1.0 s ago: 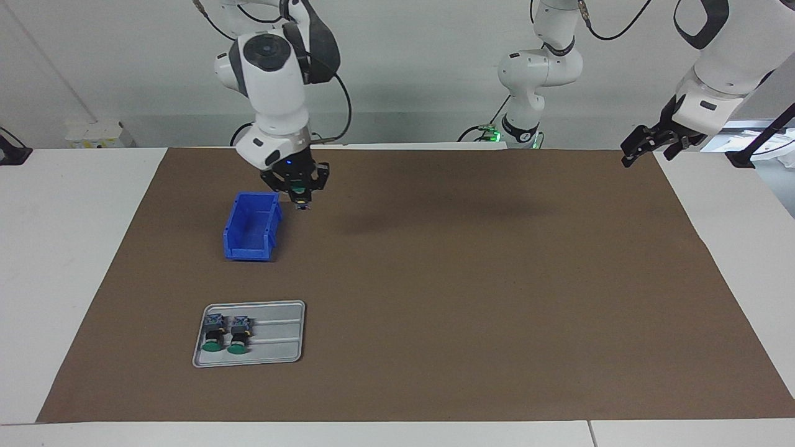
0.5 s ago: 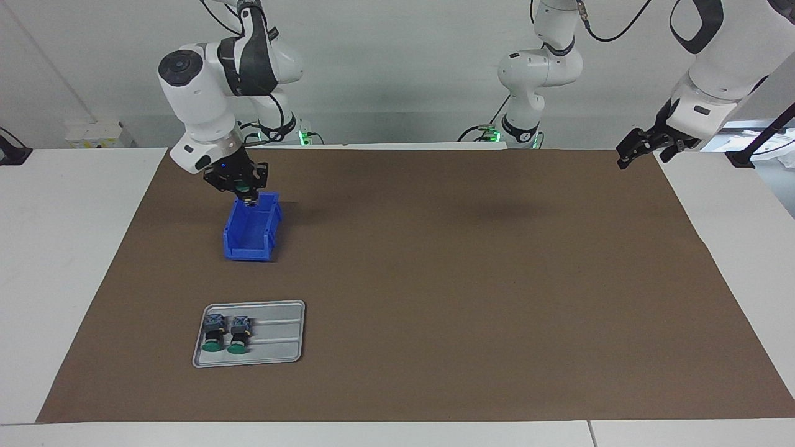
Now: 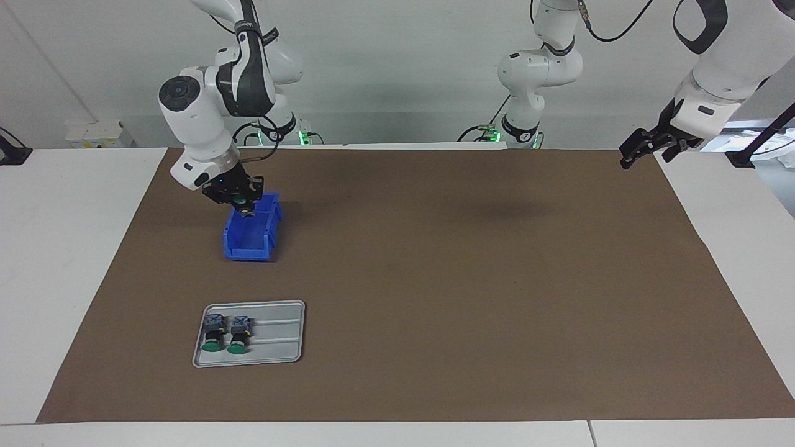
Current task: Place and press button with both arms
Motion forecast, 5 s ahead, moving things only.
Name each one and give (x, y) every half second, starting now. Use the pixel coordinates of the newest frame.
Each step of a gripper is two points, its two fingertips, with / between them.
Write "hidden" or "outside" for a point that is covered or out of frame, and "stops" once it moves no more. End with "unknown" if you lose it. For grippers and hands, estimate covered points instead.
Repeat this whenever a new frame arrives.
green push button: (245, 206) (248, 214) (252, 221) (256, 228) stops
robot's right gripper: (238, 210)/(251, 208) (241, 221)/(254, 220) (249, 226)/(261, 224) (251, 227)/(263, 225) (249, 226)/(263, 224) (244, 225)/(265, 222) (218, 211)/(256, 206) (164, 165)/(210, 161) (151, 167)/(199, 165) stops

